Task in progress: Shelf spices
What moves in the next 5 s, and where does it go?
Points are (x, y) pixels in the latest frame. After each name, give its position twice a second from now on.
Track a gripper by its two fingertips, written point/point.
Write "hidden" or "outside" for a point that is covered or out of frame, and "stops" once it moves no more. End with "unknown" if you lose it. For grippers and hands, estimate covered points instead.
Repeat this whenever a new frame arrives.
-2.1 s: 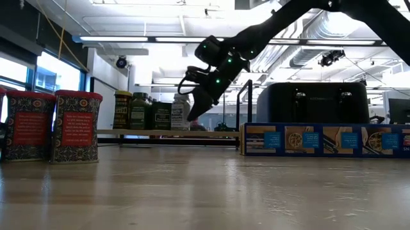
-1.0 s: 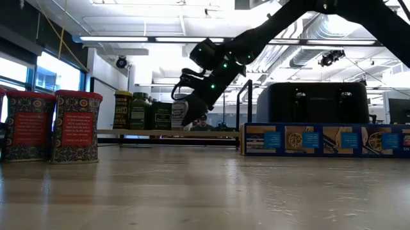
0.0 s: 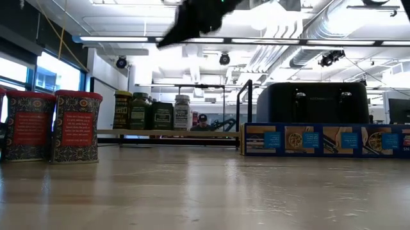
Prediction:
red smoked paprika tin: (77, 127) (77, 127) (77, 127) (106, 128) (148, 130) (156, 130) stops
robot's right gripper: (157, 47)/(157, 47) (138, 32)/(138, 32) (73, 43)/(79, 50) (103, 101)/(107, 103) (179, 83)/(179, 83) (185, 65)/(185, 67) (145, 81)/(150, 86) (145, 106)/(158, 111) (145, 87)/(158, 96) (145, 106)/(161, 110) (146, 109)/(160, 113)

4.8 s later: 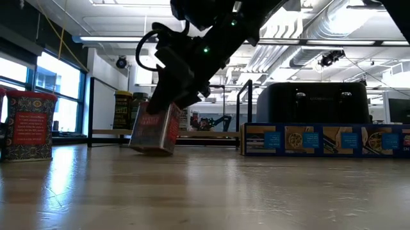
red smoked paprika tin: (156, 128) (156, 130) (155, 130) (166, 132) (192, 141) (189, 141) (177, 142) (173, 142) (174, 142) (177, 141) (176, 133)
robot's left gripper: outside outside outside outside outside outside outside (109, 53)/(128, 46) (126, 120)/(126, 120) (149, 146)/(149, 146) (156, 133)/(156, 133)
robot's right gripper: (148, 111)/(163, 114) (145, 105)/(158, 109) (151, 115)/(160, 117) (161, 96)/(165, 98) (209, 54)/(210, 58) (193, 116)/(191, 116) (171, 91)/(171, 95) (207, 105)/(202, 108) (205, 124)/(205, 124) (195, 142)/(195, 142) (182, 128)/(182, 128)

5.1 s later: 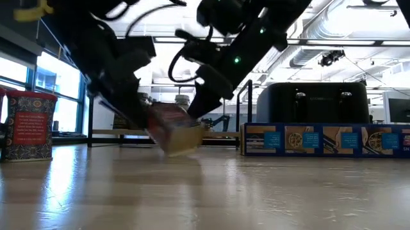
red smoked paprika tin: (175, 129) (159, 121) (161, 129) (161, 129) (161, 129) (171, 108) (189, 74) (205, 70) (205, 107) (203, 118) (204, 118)
robot's left gripper: (151, 127)/(151, 127) (141, 104)/(141, 104) (123, 111)/(123, 111) (94, 109)/(94, 109) (94, 108)/(94, 108) (94, 108)/(94, 108) (94, 108)/(94, 108) (95, 108)/(95, 108) (97, 107)/(97, 107) stops
robot's right gripper: (181, 122)/(181, 122) (182, 119)/(182, 119) (200, 117)/(200, 116) (169, 69)/(166, 74) (161, 99)/(158, 104) (155, 105)/(154, 109) (172, 84)/(171, 87) (200, 57)/(203, 60) (201, 100)/(204, 101) (198, 106)/(202, 105) (201, 106)/(204, 104)

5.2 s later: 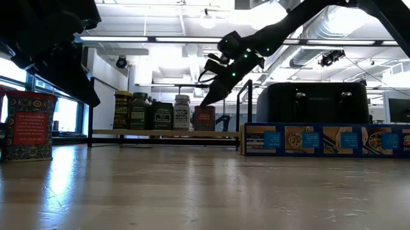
red smoked paprika tin: (29, 127) (29, 127) (31, 127) (87, 128) (122, 129) (123, 129) (125, 129) (125, 129) (155, 120) (185, 112) (203, 111)
robot's left gripper: (99, 105)/(99, 105) (97, 49)/(97, 49) (19, 85)/(19, 85) (96, 97)/(96, 97) (108, 40)/(108, 40) (78, 31)/(78, 31) (71, 27)/(71, 27) (65, 39)/(65, 39) (60, 35)/(60, 35) (62, 18)/(62, 18) (62, 16)/(62, 16)
robot's right gripper: (200, 104)/(203, 101) (199, 52)/(199, 54) (278, 10)/(259, 25) outside/(269, 7) outside (113, 44)/(126, 55) (109, 112)/(128, 114) (113, 116)/(127, 117) (157, 80)/(161, 81) (199, 96)/(201, 95) (198, 106)/(201, 105)

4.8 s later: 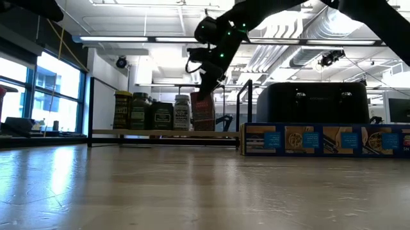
red smoked paprika tin: (202, 107) (204, 116) stops
red smoked paprika tin: (1, 121) (1, 121) (1, 121) (1, 121) (1, 121) (1, 121) (1, 121) (1, 121) (2, 122) (7, 123) (12, 124)
robot's left gripper: (62, 18)/(62, 18) (62, 16)/(62, 16) (62, 16)/(62, 16) (62, 15)/(62, 15) (62, 14)/(62, 14) (63, 14)/(63, 14) (64, 14)/(64, 14) (51, 15)/(51, 15) outside (45, 89)/(45, 89) outside
robot's right gripper: (198, 99)/(200, 99) (199, 110)/(202, 110) (200, 110)/(202, 107) (202, 80)/(204, 77) (209, 117)/(209, 116) (207, 116)/(207, 116) (200, 110)/(200, 110) (195, 84)/(195, 84) (231, 23)/(231, 23) (235, 10)/(235, 10) (240, 17)/(240, 17)

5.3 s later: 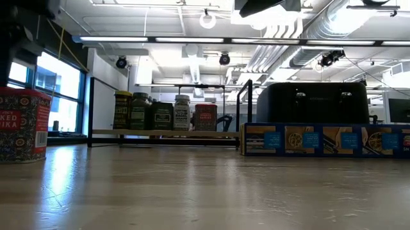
red smoked paprika tin: (15, 125) (84, 107) (152, 89) (194, 84) (198, 96) (202, 109) (204, 116) (206, 116) stops
robot's left gripper: (0, 84)/outside (37, 107)/(12, 105) (111, 70)/(104, 60) (206, 80)/(206, 81) (206, 103)/(205, 106) (210, 95)/(208, 101) (193, 91)/(191, 95) (191, 103)/(191, 105) (194, 98)/(194, 98) (212, 98)/(212, 98) (209, 101)/(209, 101)
robot's right gripper: (240, 17)/(240, 17) (241, 17)/(241, 17) (279, 5)/(279, 5) (289, 4)/(289, 4) (297, 4)/(297, 4) (297, 4)/(297, 4) (296, 2)/(296, 2) (296, 2)/(296, 2) (296, 4)/(296, 4) (291, 17)/(291, 17) (292, 17)/(292, 17)

